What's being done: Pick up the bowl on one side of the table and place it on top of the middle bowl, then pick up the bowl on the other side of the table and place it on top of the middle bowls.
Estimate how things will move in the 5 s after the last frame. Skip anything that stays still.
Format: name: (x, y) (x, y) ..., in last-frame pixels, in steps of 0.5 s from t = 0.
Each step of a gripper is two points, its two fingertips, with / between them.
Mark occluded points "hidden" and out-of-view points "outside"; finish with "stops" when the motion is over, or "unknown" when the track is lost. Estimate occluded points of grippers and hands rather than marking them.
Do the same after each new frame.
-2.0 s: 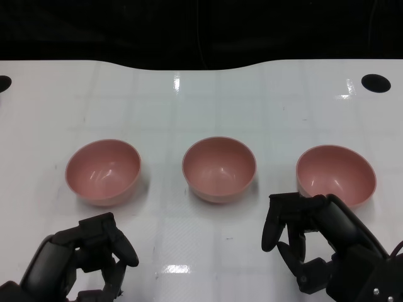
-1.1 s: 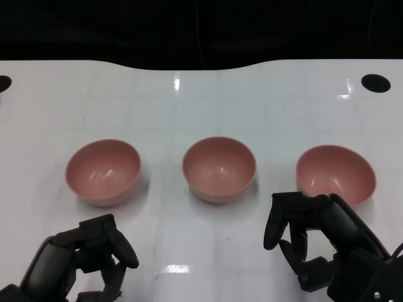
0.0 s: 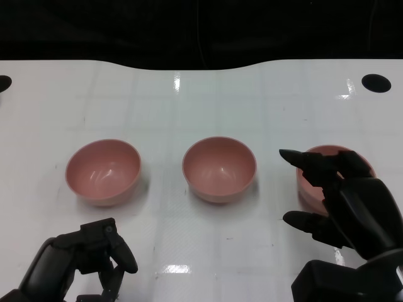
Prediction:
pink bowl: (336, 178) (336, 178) (336, 178) (338, 178) (343, 177) (334, 157) (303, 103) (247, 108) (224, 145) (229, 155) (218, 162)
left gripper: (122, 266)/(135, 272) (125, 266)/(138, 273) (127, 261)/(140, 269) (132, 258)/(143, 265) (137, 257)/(147, 264) (140, 257)/(150, 264) (142, 256)/(154, 264) (144, 260)/(156, 269) (146, 258)/(159, 267) (146, 257)/(160, 266) (147, 260)/(162, 269)
right gripper: (283, 217)/(280, 151) (299, 218)/(294, 145) (312, 217)/(305, 149) (319, 219)/(312, 168) (324, 215)/(319, 188) (317, 193)/(317, 171) (285, 146)/(291, 123) (242, 152)/(247, 123) (229, 183)/(225, 155) (229, 198)/(225, 176) (218, 200)/(202, 176)

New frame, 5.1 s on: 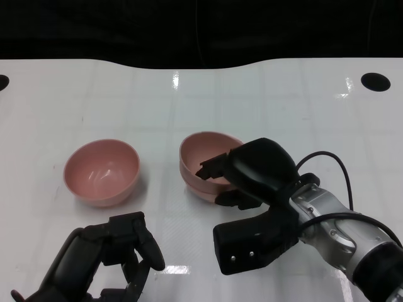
left gripper: (147, 260)/(162, 270) (147, 260)/(162, 270) (147, 255)/(161, 265) (143, 255)/(156, 264) (140, 254)/(153, 258) (145, 250)/(157, 225) (136, 239)/(136, 177) (129, 223)/(123, 157) (120, 213)/(117, 167) (111, 211)/(112, 181) (114, 206)/(115, 179)
right gripper: (215, 201)/(198, 176) (215, 206)/(191, 162) (224, 194)/(200, 136) (245, 208)/(222, 150) (271, 216)/(248, 192) (294, 225)/(273, 234) (298, 231)/(284, 246) (297, 234)/(284, 249) (295, 235)/(282, 250) stops

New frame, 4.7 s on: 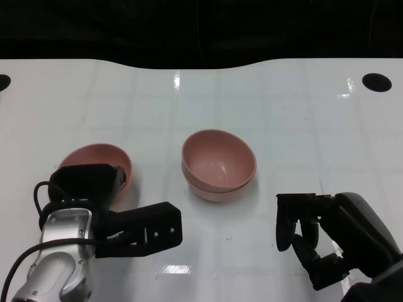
pink bowl: (94, 177) (99, 165) (104, 150) (127, 125) (176, 112) (204, 124) (209, 141) (213, 158) (215, 157) stops
left gripper: (108, 211)/(111, 186) (118, 202)/(118, 175) (127, 190)/(125, 161) (146, 168)/(144, 141) (182, 160)/(182, 134) (199, 170)/(204, 144) (195, 177)/(208, 150) (191, 184)/(212, 155) (187, 195)/(206, 147) (184, 207)/(200, 139) (164, 225)/(177, 163)
right gripper: (293, 235)/(281, 250) (293, 236)/(280, 251) (292, 237)/(280, 252) (292, 238)/(280, 253) (292, 240)/(280, 255) (292, 241)/(279, 256) (291, 243)/(278, 258) (290, 244)/(276, 259) (288, 246)/(274, 260) (285, 247)/(272, 261) (284, 248)/(269, 262)

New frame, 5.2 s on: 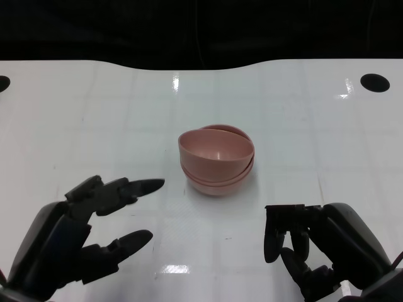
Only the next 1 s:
left gripper: (152, 234)/(164, 181) (100, 237)/(128, 243) (114, 241)/(135, 250)
right gripper: (283, 249)/(268, 262) (281, 250)/(268, 263) (291, 246)/(277, 260)

